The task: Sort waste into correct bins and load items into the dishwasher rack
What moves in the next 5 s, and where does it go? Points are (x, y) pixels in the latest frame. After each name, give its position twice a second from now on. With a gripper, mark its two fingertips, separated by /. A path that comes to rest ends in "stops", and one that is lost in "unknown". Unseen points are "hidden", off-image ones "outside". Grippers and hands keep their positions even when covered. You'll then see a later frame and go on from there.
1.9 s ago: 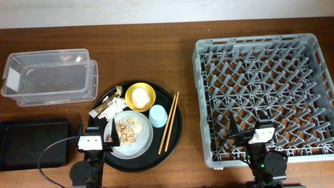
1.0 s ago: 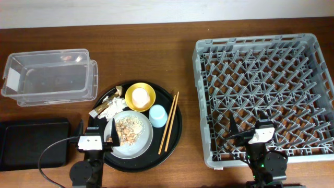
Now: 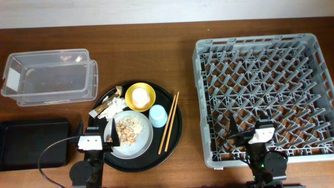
crumpled white napkin: (117, 104) (117, 104) (117, 104) (117, 104) (117, 104) (117, 104) (117, 104) (116, 98) (101, 76) (69, 74) (68, 76)
robot's left gripper: (84, 120)/(113, 119) (124, 121)/(144, 135) (126, 121)/(147, 138) (94, 98)/(123, 102) (103, 103)/(118, 102) (110, 102)/(119, 101) (116, 107)/(117, 106) (114, 101)/(114, 101) (87, 70)/(87, 70) (31, 72)/(52, 60) (88, 81)/(100, 77)

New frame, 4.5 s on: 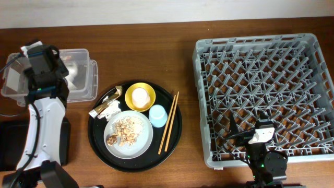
crumpled white napkin: (69, 74) (68, 76) (67, 79) (67, 81) (67, 81) (67, 81) hidden hidden hidden hidden (67, 81)
crumpled white napkin: (109, 111) (109, 111) (109, 111) (109, 111) (111, 110) (115, 107) (96, 81) (78, 66) (69, 74) (61, 81) (56, 86)
gold wrapper: (106, 102) (106, 102) (106, 102) (107, 102) (108, 101) (109, 101) (111, 103) stops
robot's left gripper: (31, 72)/(52, 60) (88, 81)/(100, 77) (104, 107)/(113, 104) (106, 112)/(114, 109) (106, 110)/(112, 107) (117, 111)/(117, 111) (111, 102)/(111, 102) (50, 62)/(50, 62) (40, 79)/(63, 64) (94, 96)/(105, 93) (102, 106)/(117, 105)

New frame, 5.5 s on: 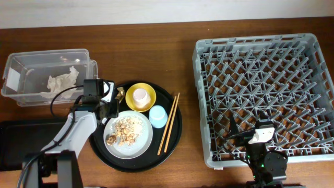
gold wrapper: (113, 105) (113, 105) (88, 56) (76, 70) (65, 84) (60, 90) stops
robot's left gripper: (102, 105)/(117, 106) (107, 106)/(116, 107) (93, 67)/(93, 67) (49, 64)/(49, 64) (34, 73)/(50, 51) (65, 110)/(86, 92) (122, 122)/(145, 118) (143, 142)/(158, 143) (143, 147)/(155, 147) (144, 145)/(156, 147) (144, 150)/(150, 150)

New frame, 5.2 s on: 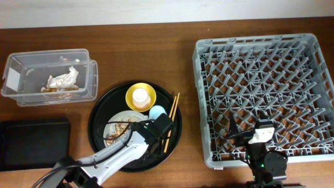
pale grey plate: (128, 134) (124, 140) (121, 146) (121, 142) (114, 126) (80, 117) (51, 116) (32, 116) (33, 115) (28, 118) (35, 117)
rice and food scraps: (125, 131) (121, 135) (118, 140) (118, 136) (108, 120) hidden hidden (40, 135) (43, 139) (42, 144) (42, 145)
robot's left gripper: (145, 150)/(150, 151) (146, 150)/(150, 150) (146, 150)/(146, 150) (146, 145)/(146, 145) (140, 127)/(140, 127) (104, 106)/(104, 106) (65, 94)/(65, 94) (30, 96)/(30, 96) (26, 98)/(26, 98) (13, 101)/(13, 101) (12, 97)/(12, 97)

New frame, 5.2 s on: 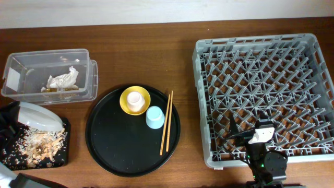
pale grey plate: (38, 117) (42, 104) (106, 132) (125, 146) stops
robot's left gripper: (18, 103)/(18, 103) (21, 92)/(21, 92) (112, 115)/(112, 115) (147, 134)/(147, 134) (138, 146)/(151, 142) (115, 118)/(134, 112) (38, 134)/(59, 105) (35, 145)/(55, 114) stops
robot's right gripper: (232, 115)/(259, 112) (232, 115)/(259, 112) (232, 115)/(259, 112) (232, 115)/(259, 112) (232, 115)/(259, 112) (232, 115)/(259, 112) (232, 115)/(259, 112) (217, 125)/(227, 115) (229, 105)/(243, 101) (162, 102)/(187, 92) (140, 115)/(162, 101)

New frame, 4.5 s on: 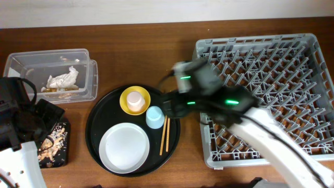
light blue cup: (155, 118) (155, 118) (155, 118) (159, 120) (244, 70) (292, 58) (289, 63) (271, 61) (257, 59) (258, 61) (258, 63)
wooden chopstick: (165, 125) (165, 125) (165, 125) (168, 126) (157, 125) (153, 125) stops
wooden chopstick: (169, 121) (169, 121) (169, 121) (171, 122) (161, 120) (157, 120) stops
robot's right gripper: (162, 102)/(187, 92) (140, 115)/(162, 101) (144, 121)/(161, 109) (150, 117)/(161, 109) (219, 45)/(235, 44) (303, 46)/(317, 53) (291, 57)/(304, 63) (261, 50)/(273, 54) (250, 50)/(274, 53) (249, 46)/(265, 48) (263, 46)/(264, 46)

